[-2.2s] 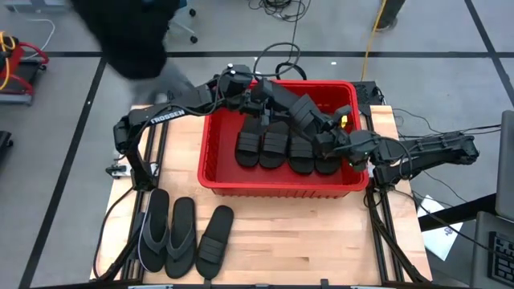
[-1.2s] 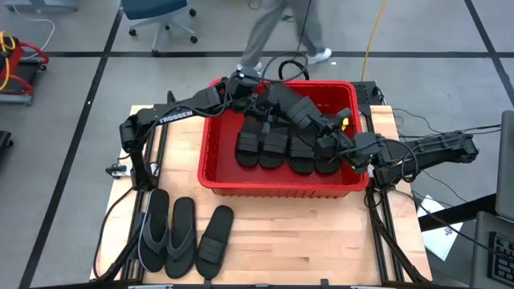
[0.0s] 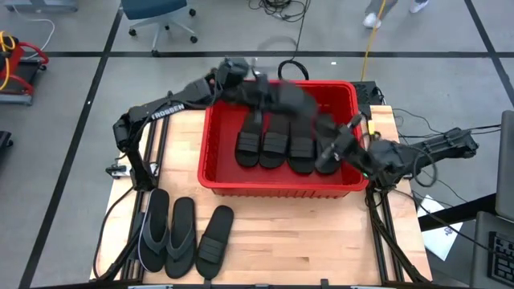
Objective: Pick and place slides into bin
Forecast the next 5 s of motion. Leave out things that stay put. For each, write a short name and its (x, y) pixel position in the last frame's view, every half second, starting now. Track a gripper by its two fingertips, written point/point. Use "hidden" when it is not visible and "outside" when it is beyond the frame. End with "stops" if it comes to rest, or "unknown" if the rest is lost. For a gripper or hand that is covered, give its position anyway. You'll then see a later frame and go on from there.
black slide sandal: (288, 100) (280, 124) (273, 149) (266, 173) (267, 157) (272, 136) (285, 138) (285, 123) (285, 115) (292, 135) (300, 153)
robot's left gripper: (284, 108)/(284, 108) (278, 113)/(278, 113) (262, 152)/(262, 152) (250, 173)/(250, 173) (252, 156)/(252, 156) (258, 138)/(258, 138) (270, 143)/(270, 143) (279, 122)/(279, 122) (278, 126)/(278, 126) (284, 146)/(284, 146) (288, 157)/(288, 157)
robot's right gripper: (312, 125)/(317, 119) (323, 141)/(323, 135) (323, 126)/(323, 120) (311, 150)/(307, 145) (312, 161)/(306, 157) (317, 145)/(314, 140) (311, 152)/(310, 150) (302, 133)/(302, 133) (302, 135)/(302, 135) (317, 145)/(317, 145) (342, 153)/(342, 153)

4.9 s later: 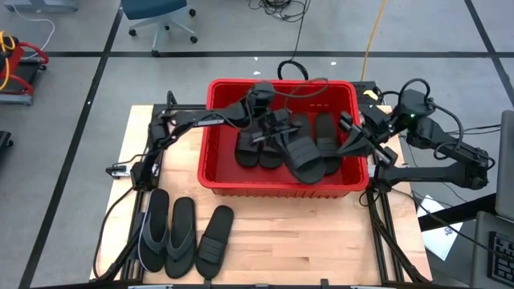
black slide sandal: (300, 153) (300, 153) (300, 154) (298, 138) (297, 117) (298, 109) (300, 111) (302, 112) (311, 119) (325, 129) (324, 143)
robot's left gripper: (287, 156)/(287, 156) (286, 157)/(286, 157) (287, 160)/(287, 160) (285, 144)/(285, 144) (287, 123)/(287, 123) (284, 110)/(284, 110) (285, 119)/(285, 119) (292, 113)/(290, 114) (286, 89)/(283, 92) (253, 94)/(253, 94) (232, 89)/(232, 90)
robot's right gripper: (340, 152)/(340, 152) (342, 153)/(342, 153) (325, 155)/(325, 155) (317, 136)/(317, 135) (311, 120)/(316, 107) (303, 115)/(307, 100) (293, 118)/(295, 107) (303, 113)/(303, 112) (328, 117)/(328, 117) (334, 124)/(334, 124) (331, 140)/(331, 140)

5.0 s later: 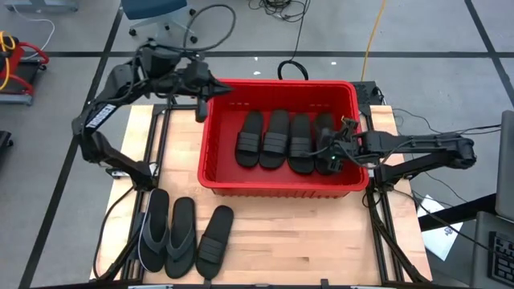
robot's left gripper: (232, 89)/(232, 90) (228, 93)/(228, 95) (228, 97)/(228, 98) (225, 101)/(225, 101) (223, 105)/(223, 105) (222, 108)/(222, 109) (223, 109)/(223, 110) (224, 107)/(224, 108) (224, 110)/(224, 111) stops
robot's right gripper: (331, 140)/(331, 140) (328, 160)/(329, 155) (325, 159)/(327, 152) (331, 153)/(332, 148) (326, 148)/(325, 140) (330, 155)/(330, 148) (336, 158)/(336, 155) (340, 149)/(340, 149) (337, 147)/(337, 147) (336, 148)/(337, 144) (339, 143)/(340, 135)

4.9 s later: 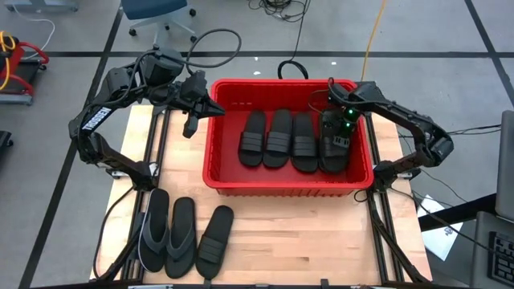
robot's left gripper: (225, 112)/(225, 113) (225, 112)/(225, 113) (236, 136)/(236, 136) (245, 172)/(245, 172) (212, 218)/(212, 219) (206, 229)/(204, 233) (224, 237)/(220, 247) (213, 240)/(209, 252) (213, 233)/(209, 246) (218, 246)/(214, 256) (209, 272)/(209, 272)
robot's right gripper: (338, 145)/(340, 137) (336, 135)/(339, 127) (332, 106)/(332, 105) (325, 147)/(325, 147) (316, 164)/(316, 164) (316, 149)/(316, 149) (318, 166)/(317, 165) stops

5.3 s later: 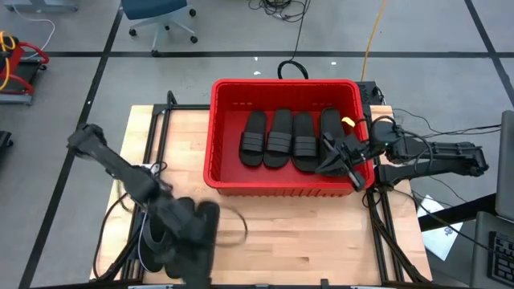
black slide sandal: (202, 245) (214, 140) (262, 133) (288, 118) (282, 125) (275, 132) (274, 132) (271, 132) (272, 132) (273, 132) (270, 135)
robot's left gripper: (198, 260)/(198, 260) (219, 160)/(219, 160) (258, 148)/(258, 148) (290, 130)/(290, 130) (282, 139)/(282, 139) (274, 144)/(274, 144) stops
robot's right gripper: (317, 171)/(317, 171) (308, 164)/(308, 164) (307, 158)/(307, 158) (313, 146)/(313, 146) (305, 139)/(305, 139) (292, 134)/(290, 123) (285, 138)/(282, 128) (280, 138)/(278, 130) (279, 143)/(276, 135) (282, 146)/(279, 139) (281, 142)/(278, 134)

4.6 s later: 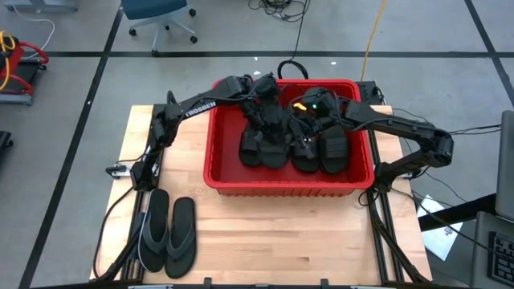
black slide sandal: (273, 132) (269, 136) (269, 136) (267, 136) (269, 122) (273, 107) (279, 97) (279, 101) (283, 106) (302, 115) (303, 131)
robot's left gripper: (274, 145)/(274, 145) (272, 148)/(272, 148) (271, 149)/(271, 149) (270, 148)/(269, 148) (273, 140)/(273, 140) (278, 109)/(278, 109) (285, 96)/(285, 96) (287, 105)/(287, 105) (284, 99)/(284, 101) (268, 70)/(269, 77) (228, 39)/(230, 50)
robot's right gripper: (282, 143)/(279, 136) (281, 140)/(279, 133) (284, 141)/(281, 128) (281, 142)/(278, 129) (280, 141)/(276, 129) (294, 114)/(297, 100) (293, 106)/(297, 93) (292, 103)/(294, 95) (297, 102)/(297, 102) (320, 115)/(320, 115) (318, 127)/(318, 127)

